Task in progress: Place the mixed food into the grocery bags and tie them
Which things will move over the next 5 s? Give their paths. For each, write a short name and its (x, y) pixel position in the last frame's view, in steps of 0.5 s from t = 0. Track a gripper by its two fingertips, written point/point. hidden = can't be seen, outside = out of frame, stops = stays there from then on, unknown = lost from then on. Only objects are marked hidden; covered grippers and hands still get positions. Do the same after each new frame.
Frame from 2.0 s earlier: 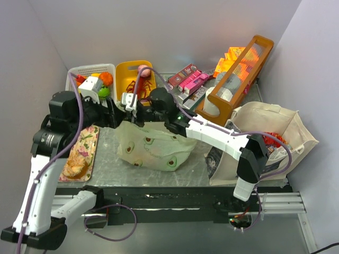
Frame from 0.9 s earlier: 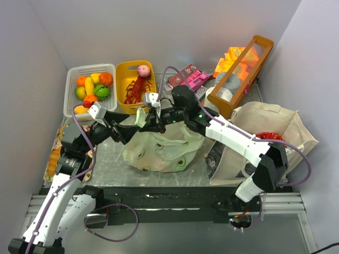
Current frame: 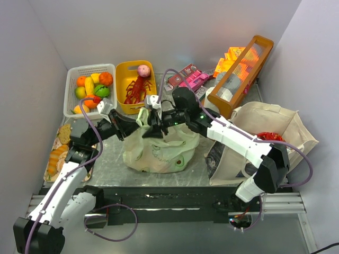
light green avocado-print plastic bag: (159, 147) (158, 145) (158, 145) (158, 146) (158, 146) (157, 146) (158, 146) (158, 144) (157, 140) stops
robot's left gripper: (143, 123)/(143, 123) (138, 120)/(138, 120) (134, 120)/(134, 120) (134, 121)/(134, 121) (133, 122)/(133, 122) (134, 122)/(134, 122) (131, 121)/(134, 122) (111, 123)/(128, 127) (110, 127)/(127, 137) (121, 120)/(136, 131) (130, 119)/(141, 129)
robot's right gripper: (142, 137)/(141, 129) (157, 135)/(161, 112) (169, 127)/(179, 109) (168, 134)/(176, 116) (173, 135)/(178, 118) (171, 141)/(178, 124) (176, 129)/(176, 129) (180, 123)/(180, 123) (179, 109)/(179, 109) stops

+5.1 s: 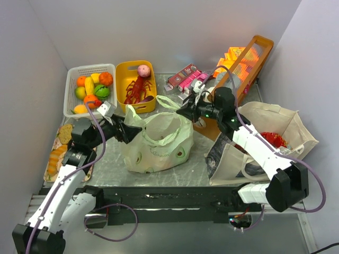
light green avocado-print plastic bag: (157, 140) (157, 142) (156, 145) stops
robot's left gripper: (132, 120)/(141, 128) (139, 121)/(139, 121) (147, 117)/(147, 117) (155, 125)/(155, 125) (147, 125)/(155, 132) (143, 126)/(153, 134) (140, 124)/(152, 131) (145, 126)/(157, 133) (149, 130)/(151, 131) (151, 131)/(151, 131) (153, 132)/(153, 132)
robot's right gripper: (177, 111)/(177, 111) (178, 120)/(178, 120) (163, 133)/(163, 133) (157, 129)/(157, 129) (156, 125)/(156, 125) (153, 123)/(153, 123) (152, 123)/(152, 123) (149, 129)/(149, 129) (150, 128)/(150, 128) (160, 129)/(165, 115) (147, 112)/(152, 99)

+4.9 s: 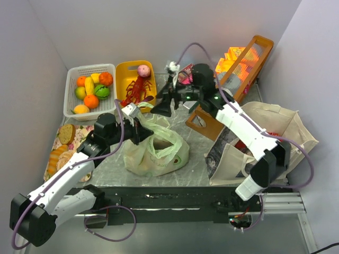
robot's left gripper: (153, 132)/(153, 132) (154, 133)/(154, 133) (156, 131)/(156, 131) (155, 133)/(156, 133) (148, 136)/(155, 138) (140, 134)/(149, 138) (142, 134)/(142, 134) (135, 133)/(141, 136) (140, 114)/(152, 124) (147, 129)/(157, 137) (149, 133)/(158, 141)
robot's right gripper: (150, 111)/(155, 98) (151, 111)/(151, 111) (162, 125)/(162, 125) (156, 139)/(156, 139) (156, 146)/(156, 146) stops

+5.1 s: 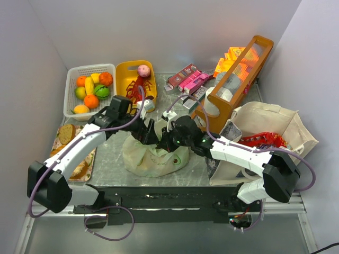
light green avocado-print plastic bag: (155, 149) (156, 150) (156, 151) (156, 152) (156, 154) (156, 155) (156, 156) (156, 158) stops
robot's left gripper: (150, 134)/(159, 142) (155, 140)/(156, 141) (153, 137)/(153, 137) (152, 139)/(152, 139) (152, 140)/(152, 140) (150, 140)/(150, 140) (152, 142)/(152, 142) (150, 145)/(150, 145) (146, 146)/(146, 146) (149, 148)/(149, 148) (148, 148)/(148, 148)
robot's right gripper: (158, 145)/(158, 145) (159, 145)/(159, 145) (161, 138)/(167, 131) (160, 130)/(162, 128) (154, 136)/(157, 133) (156, 143)/(157, 136) (151, 140)/(152, 136) (151, 146)/(151, 142) (158, 126)/(159, 124) (151, 137)/(152, 136) (143, 144)/(144, 143)

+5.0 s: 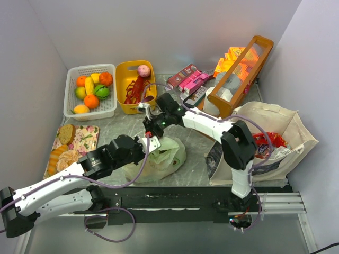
light green avocado-print plastic bag: (154, 158) (154, 159) (154, 160) (154, 161) (153, 163) (152, 165) (151, 165) (154, 164) (158, 163) stops
robot's left gripper: (148, 147)/(148, 147) (146, 146)/(146, 146) (148, 145)/(148, 145) (147, 144)/(147, 144) (148, 144)/(148, 144) (148, 143)/(148, 143) (147, 140)/(147, 140) (150, 137)/(150, 137) (157, 137)/(157, 137) (154, 141)/(154, 141) (152, 141)/(152, 141)
robot's right gripper: (144, 144)/(145, 143) (148, 154)/(148, 153) (151, 156)/(151, 154) (151, 157)/(150, 153) (151, 157)/(150, 152) (151, 157)/(150, 152) (149, 152)/(149, 151) (158, 146)/(158, 146) (158, 146)/(158, 146) (156, 151)/(158, 149) (161, 135)/(162, 134)

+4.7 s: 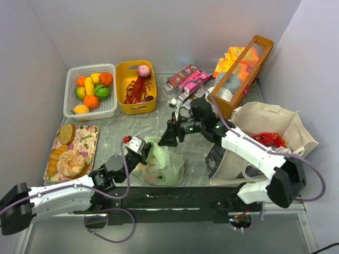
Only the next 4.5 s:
light green avocado-print plastic bag: (159, 164) (159, 164) (159, 164) (158, 165) (158, 165) (158, 165) (160, 165) (161, 162) (161, 161) (165, 159)
robot's left gripper: (152, 142)/(152, 142) (152, 142)/(152, 142) (153, 143)/(153, 143) (153, 143)/(153, 143) (153, 143)/(153, 143) (152, 142)/(152, 142) (145, 139)/(156, 146) (142, 147)/(153, 152) (143, 155)/(152, 158) (144, 146)/(144, 146)
robot's right gripper: (158, 144)/(161, 137) (159, 140)/(160, 139) (155, 153)/(156, 152) (154, 158)/(155, 152) (151, 157)/(152, 151) (150, 154)/(150, 154) (159, 150)/(159, 150) (162, 148)/(162, 148) (162, 148)/(162, 148) (169, 144)/(169, 144)

